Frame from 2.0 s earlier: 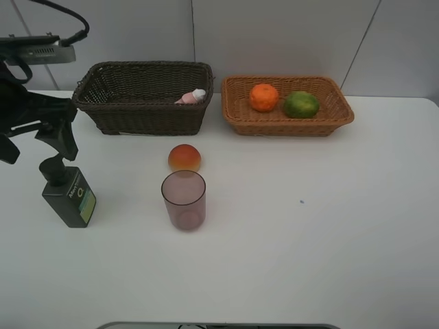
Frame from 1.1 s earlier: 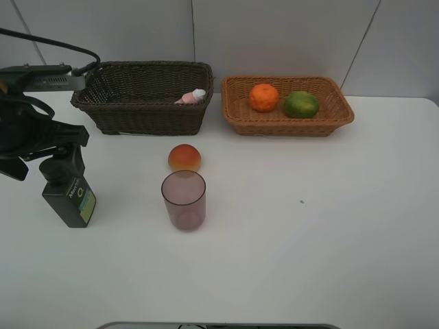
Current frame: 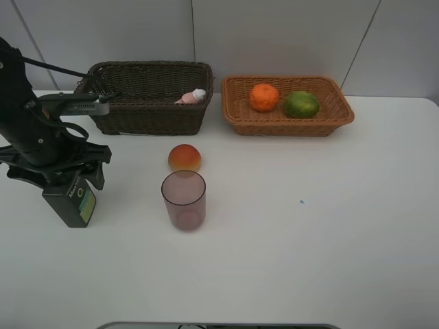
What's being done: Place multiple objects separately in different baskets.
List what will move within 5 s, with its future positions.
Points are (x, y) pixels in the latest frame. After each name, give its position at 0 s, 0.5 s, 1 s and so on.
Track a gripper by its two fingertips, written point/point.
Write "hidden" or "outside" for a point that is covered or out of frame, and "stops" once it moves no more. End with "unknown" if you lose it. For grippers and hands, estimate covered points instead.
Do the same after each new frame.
dark green pump bottle: (68, 193) (72, 192) (78, 189) (77, 183) (73, 140) (88, 102) (104, 63) (115, 80) (112, 85) (119, 84) (120, 84)
black robot gripper: (47, 189)/(100, 188) (61, 190)/(89, 188) (66, 186)/(94, 184) (65, 180)/(94, 178) (59, 136)/(90, 133) (75, 98)/(102, 96) (91, 59)/(114, 59) (102, 76)/(124, 76) (98, 82)/(121, 81) (96, 82)/(130, 83) (119, 83)/(153, 90)

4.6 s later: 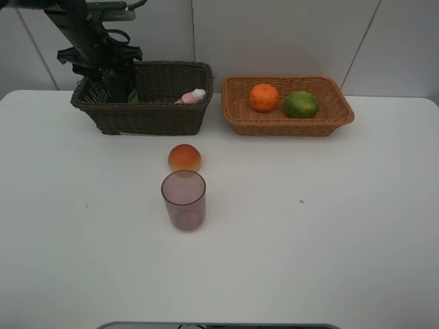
black robot gripper: (96, 82)/(131, 84) (123, 83)/(156, 91) (149, 83)/(180, 97) (160, 103)/(188, 120) (155, 141)/(181, 156) (156, 168)/(179, 182) (164, 181)/(183, 197) (169, 191)/(186, 204) (172, 192)/(188, 202) (177, 191)/(189, 197) (179, 190)/(190, 193)

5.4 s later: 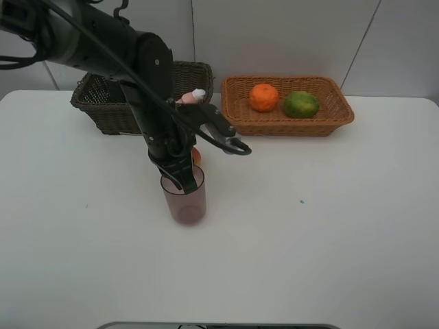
translucent pink cup: (184, 194) (186, 158) (184, 88) (167, 53) (146, 58) (150, 77) (151, 86) (152, 90) (152, 93) stops
black robot gripper: (179, 189)/(190, 193) (181, 152)/(189, 154) (162, 82)/(171, 82) (146, 48)/(154, 48) (125, 57)/(133, 56) (132, 72)/(140, 74) (135, 81)/(144, 83) (135, 85)/(146, 87) (134, 87)/(150, 88) (128, 82)/(158, 80) (121, 76)/(166, 73)

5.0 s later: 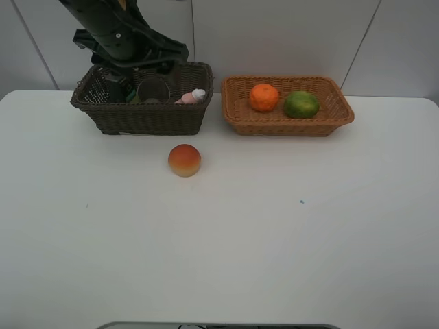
round golden bun: (185, 160) (185, 160) (185, 160) (185, 160) (185, 160) (185, 160) (185, 160) (185, 160) (185, 160) (185, 160) (189, 149)
black robot gripper: (121, 76)/(166, 73) (134, 102)/(179, 101) (146, 128)/(192, 130) (158, 155)/(205, 159) (164, 151)/(208, 155) (163, 149)/(207, 152) (163, 157)/(205, 161) (165, 158)/(207, 163) (164, 163)/(204, 169) (167, 164)/(200, 169) (173, 152)/(205, 158)

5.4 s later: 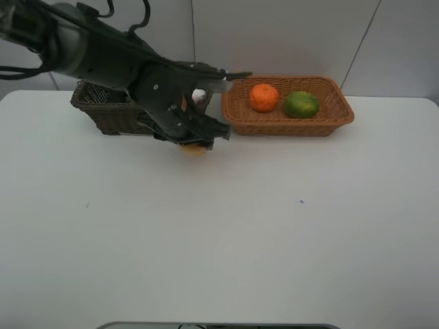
round golden bun: (193, 140) (235, 77) (248, 85) (247, 93) (246, 101) (245, 103) stops
black robot gripper: (177, 143)/(209, 148) (221, 79)/(251, 83) (237, 89)/(263, 97) (236, 96)/(263, 105) (235, 103)/(262, 113) (232, 91)/(260, 100) (228, 73)/(257, 81) (224, 59)/(254, 65) outside outside outside

